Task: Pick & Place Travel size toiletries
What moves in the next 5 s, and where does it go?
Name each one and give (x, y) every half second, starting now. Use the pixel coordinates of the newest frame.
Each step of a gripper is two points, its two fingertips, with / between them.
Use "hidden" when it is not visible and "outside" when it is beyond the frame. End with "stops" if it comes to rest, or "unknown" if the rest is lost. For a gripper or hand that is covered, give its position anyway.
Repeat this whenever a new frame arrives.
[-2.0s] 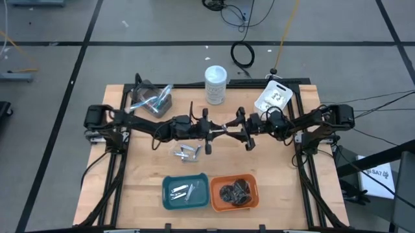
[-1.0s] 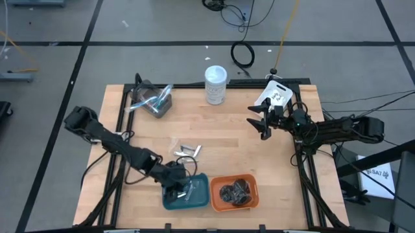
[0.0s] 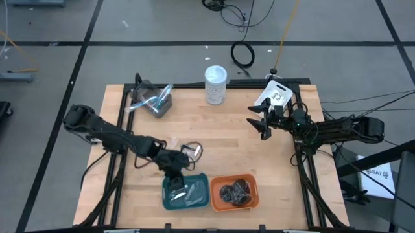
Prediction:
robot's left gripper: (184, 181)/(184, 185) (177, 147)/(179, 152) (175, 147)/(178, 153) (176, 148)/(178, 158) (180, 153)/(180, 157) (180, 151)/(180, 152) (191, 155)/(191, 156) (190, 179)/(190, 179) (188, 196)/(189, 198) (189, 196)/(189, 199) (192, 195)/(192, 198)

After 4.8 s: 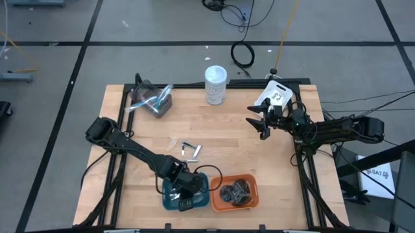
silver nail clipper with splayed lever: (187, 147) (187, 147) (187, 147) hidden hidden hidden hidden hidden hidden hidden (180, 193)
robot's left gripper: (191, 195)/(191, 198) (193, 193)/(192, 198) (188, 181)/(188, 186) (182, 136)/(184, 140) (183, 134)/(186, 146) (186, 137)/(186, 148) (187, 139)/(187, 148) (186, 144)/(186, 146) (186, 135)/(187, 137) (193, 150)/(193, 152) (192, 183)/(192, 185)

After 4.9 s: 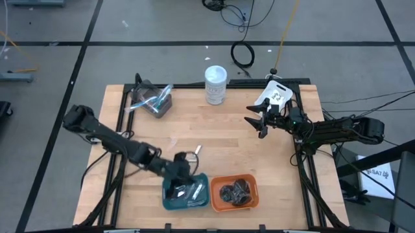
silver nail clipper with splayed lever: (180, 193) (184, 193) (188, 193) (192, 193) stops
robot's left gripper: (193, 179)/(192, 182) (189, 190)/(190, 193) (189, 187)/(191, 192) (190, 184)/(192, 192) (189, 161)/(190, 170) (188, 147)/(191, 158) (188, 152)/(190, 163) (187, 156)/(188, 165) (188, 161)/(188, 162) (188, 157)/(188, 158) (194, 176)/(194, 176)

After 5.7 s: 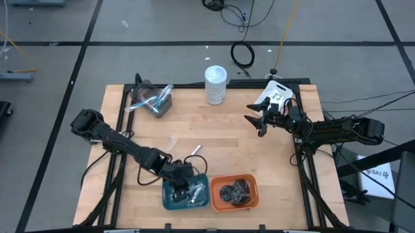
silver nail clipper: (195, 151) hidden hidden hidden hidden hidden hidden hidden (190, 187) stops
robot's left gripper: (188, 186)/(189, 189) (192, 178)/(193, 183) (196, 149)/(199, 153) (193, 142)/(200, 151) (192, 142)/(199, 150) (193, 147)/(195, 149) (196, 148)/(197, 150) (194, 182)/(193, 184) (192, 183)/(193, 188) (191, 180)/(191, 191) (187, 146)/(185, 159)

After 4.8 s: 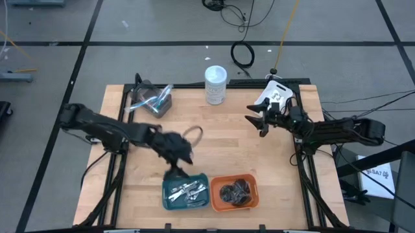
robot's left gripper: (193, 165)/(190, 178) (180, 132)/(178, 147) (170, 122)/(168, 134) (160, 116)/(161, 128) (161, 114)/(164, 125) (161, 115)/(164, 125) (163, 120)/(165, 131) stops
robot's right gripper: (245, 115)/(246, 107) (255, 117)/(254, 108) (264, 122)/(263, 111) (272, 118)/(273, 108) (266, 123)/(267, 112) (261, 131)/(262, 121) (261, 139)/(261, 128) (260, 146)/(259, 135) (261, 147)/(261, 147) stops

